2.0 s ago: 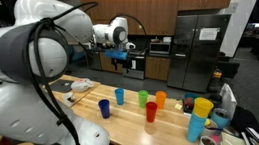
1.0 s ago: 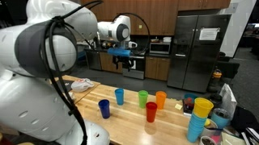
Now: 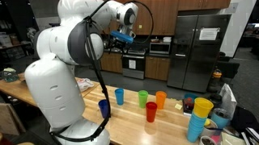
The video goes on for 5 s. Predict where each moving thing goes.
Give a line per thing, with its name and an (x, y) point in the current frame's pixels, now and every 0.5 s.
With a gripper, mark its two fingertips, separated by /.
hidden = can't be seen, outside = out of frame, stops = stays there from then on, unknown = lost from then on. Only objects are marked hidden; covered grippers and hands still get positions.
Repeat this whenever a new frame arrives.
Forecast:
gripper: (121, 60)/(110, 55) (121, 60)/(110, 56) (127, 64)/(118, 60) (131, 72)/(122, 68) (136, 85)/(126, 80) (136, 89)/(127, 83) (136, 89)/(127, 83) (136, 89)/(127, 83) (136, 89)/(127, 83) (136, 89)/(128, 83) (139, 79)/(131, 74)

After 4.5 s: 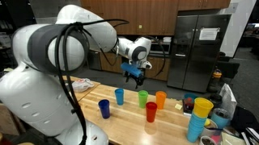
gripper: (136, 89)/(127, 83) (139, 80)/(131, 75) (135, 76)/(128, 71) (142, 74)/(134, 70) (153, 75)/(144, 71) (159, 80)/(150, 76) (160, 85)/(151, 81) (161, 87)/(152, 83) (161, 87)/(152, 83) (161, 87)/(152, 83) (162, 88)/(154, 84)

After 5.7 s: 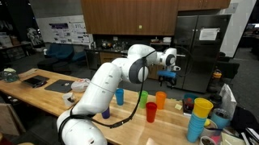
orange plastic cup: (161, 100) (161, 100) (161, 100) (161, 100) (161, 100) (161, 100) (161, 100) (160, 100) (160, 99) (159, 95) (157, 90)
gripper: (171, 89)/(161, 86) (171, 92)/(162, 89) (172, 91)/(162, 88) (175, 92)/(164, 90) (175, 95)/(165, 92) (174, 97)/(164, 94) (173, 100)/(163, 97) (168, 100)/(165, 99) (166, 96)/(166, 96) (165, 92)/(164, 92) (163, 86)/(163, 86)

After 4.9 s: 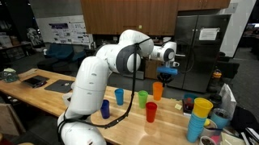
orange plastic cup: (158, 91) (156, 87) (153, 85) (150, 85) (147, 86) (144, 87) (143, 86) (142, 86) (142, 85) (143, 87) (144, 97)
gripper: (164, 88)/(164, 87) (162, 83)/(162, 83) (159, 80)/(159, 80) (156, 81)/(155, 81) (153, 82)/(153, 82) (150, 82)/(150, 82) (148, 82)/(148, 82) (148, 81)/(148, 81) (148, 80)/(148, 80) (149, 80)/(149, 80) (150, 81)/(148, 81)

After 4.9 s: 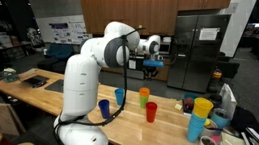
gripper: (150, 81)/(148, 81) (151, 81)/(147, 81) (152, 81)/(147, 81) (160, 84)/(150, 82) (165, 88)/(153, 86) (162, 94)/(150, 92) (163, 99)/(151, 96) (164, 104)/(151, 100) (164, 106)/(151, 103) (164, 108)/(151, 104) (163, 108)/(151, 105)

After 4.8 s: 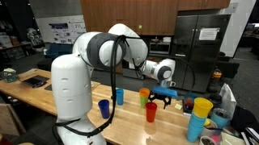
gripper: (164, 109)/(152, 105) (163, 108)/(151, 105) (162, 108)/(151, 105) (161, 108)/(150, 105) (162, 110)/(151, 107) (159, 105)/(154, 104) (156, 98)/(155, 98) (156, 101)/(152, 101) (160, 102)/(150, 100) (162, 105)/(151, 102) (162, 108)/(151, 105)

